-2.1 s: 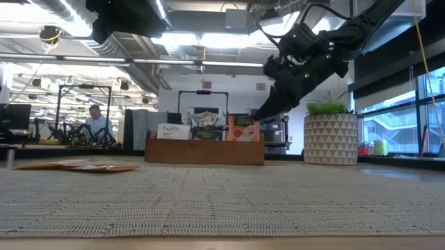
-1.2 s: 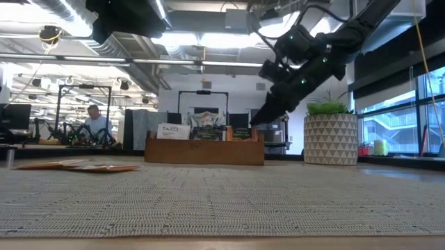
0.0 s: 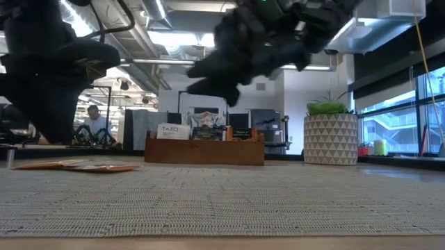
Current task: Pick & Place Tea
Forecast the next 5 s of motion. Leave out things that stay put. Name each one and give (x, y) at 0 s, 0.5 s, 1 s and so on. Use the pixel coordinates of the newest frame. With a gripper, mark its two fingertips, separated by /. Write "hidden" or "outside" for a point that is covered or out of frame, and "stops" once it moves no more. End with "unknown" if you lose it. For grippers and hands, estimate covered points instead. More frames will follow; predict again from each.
orange tea packet: (51, 165) (51, 165) (51, 165) (51, 165) (51, 165) (46, 166) (36, 166) (33, 167) stops
grey woven placemat: (220, 197) (220, 197) (220, 197) (220, 197) (220, 197) (219, 197) (218, 197) (216, 198) (213, 199) stops
robot's left gripper: (57, 142)/(65, 140) (34, 159)/(44, 159) (31, 133)/(41, 133) (73, 145)/(82, 142) (99, 158)/(107, 155) (92, 162)/(100, 159) (77, 166)/(86, 164) (75, 172)/(85, 170) (87, 168)/(96, 165) (82, 167)/(91, 164) (83, 167)/(90, 164)
robot's right gripper: (189, 75)/(189, 91) (154, 78)/(158, 97) (158, 82)/(160, 100) (150, 107)/(152, 117) (139, 127)/(142, 136) (113, 160)/(120, 166) (119, 179)/(125, 178) (121, 185)/(126, 182) stops

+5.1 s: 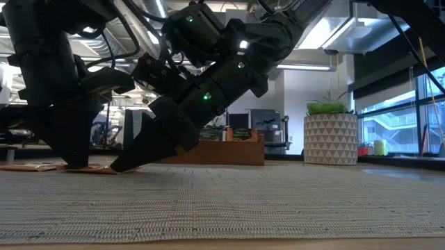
orange tea packet: (97, 169) (106, 169) (119, 164) (132, 158) (135, 156) (138, 154) (140, 151) (149, 150) (163, 150) (220, 85) (227, 103)
orange tea packet: (31, 167) (43, 167) (49, 166) (54, 166) stops
grey woven placemat: (211, 199) (216, 198) (218, 197) stops
robot's left gripper: (84, 166)/(88, 165) (85, 166)/(86, 166) (91, 161)/(91, 161) (115, 142)/(115, 142) (120, 140)/(120, 140) (126, 135)/(126, 135) (127, 134)/(127, 134) (135, 129)/(135, 129) (131, 130)/(136, 125) (145, 98)/(154, 87) (152, 99)/(160, 90)
robot's right gripper: (124, 186)/(129, 181) (128, 169)/(132, 165) (175, 102)/(172, 111) (177, 108)/(174, 116) (156, 120)/(154, 131) (145, 125)/(146, 137) (146, 115)/(144, 128) (151, 127)/(151, 130) (164, 131)/(164, 132) (219, 74)/(219, 74) (247, 101)/(247, 102)

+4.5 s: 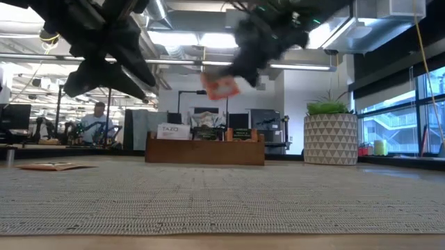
orange tea packet: (220, 85) (227, 103) (234, 120) (241, 138) stops
robot's left gripper: (145, 98)/(154, 87) (152, 99)/(160, 90) (153, 100)/(161, 90) (152, 100)/(160, 91) (149, 101)/(157, 91) (77, 135)/(90, 130) (28, 139)/(39, 135) (41, 137)/(48, 134) (34, 159)/(41, 158) (36, 167)/(44, 166) (36, 168)/(43, 167)
robot's right gripper: (219, 74)/(219, 74) (247, 101)/(247, 102) (245, 113)/(245, 113) (245, 129)/(245, 129) (246, 133)/(247, 133) (237, 71)/(237, 82) (184, 83)/(186, 98) (118, 86)/(124, 104) (99, 117)/(109, 134) (91, 126)/(103, 142) (97, 138)/(112, 152)

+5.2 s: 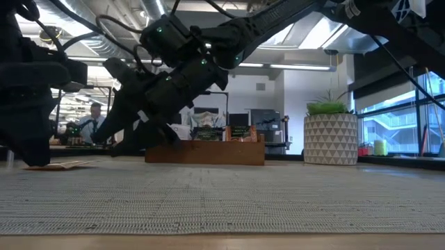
orange tea packet: (59, 165) (56, 165) (55, 162) (59, 162) (66, 156) (181, 68) hidden hidden hidden hidden hidden
robot's left gripper: (36, 168)/(42, 167) (37, 168)/(43, 167) (37, 168)/(43, 167) (37, 168)/(43, 167) (47, 145)/(53, 140) (103, 58)/(110, 42) outside outside outside outside outside
robot's right gripper: (97, 139)/(112, 153) (86, 152)/(102, 167) (81, 150)/(95, 163) (82, 150)/(88, 156) (94, 141)/(94, 141) (184, 57)/(184, 58) outside outside outside outside outside

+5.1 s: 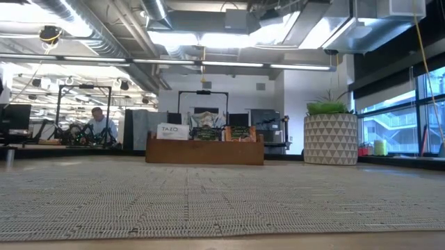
orange tea packet: hidden hidden hidden hidden hidden hidden hidden hidden (237, 35) (243, 105) (243, 128)
robot's left gripper: outside outside outside outside outside outside outside outside (179, 16)/(181, 7) (136, 88)/(141, 80) (114, 133)/(120, 128)
robot's right gripper: outside outside outside outside outside outside outside outside (240, 27)/(240, 27) (245, 99)/(245, 99) (245, 123)/(245, 123)

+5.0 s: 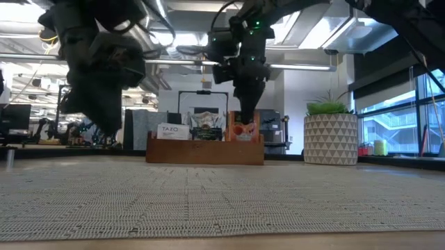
orange tea packet: (243, 128) (242, 135) (242, 138) (244, 141) (246, 143) stops
grey woven placemat: (222, 197) (222, 197) (225, 198) (228, 201) (232, 204) (233, 204) (231, 200) (229, 195) stops
robot's left gripper: (114, 133)/(120, 128) (91, 158)/(96, 155) (87, 159)/(93, 158) (93, 159)/(100, 158) (100, 158)/(106, 157) (112, 146)/(117, 144) (82, 166)/(84, 167) (88, 169)/(92, 171) (88, 162)/(91, 163) (178, 0)/outside outside
robot's right gripper: (245, 123)/(245, 123) (242, 130)/(242, 130) (247, 141)/(247, 141) (249, 139)/(248, 140) (246, 120)/(245, 121) (238, 87)/(239, 90) (233, 61)/(235, 65) (258, 29)/(260, 32) (277, 4)/(279, 9) outside/(278, 5) (333, 1)/(326, 12)

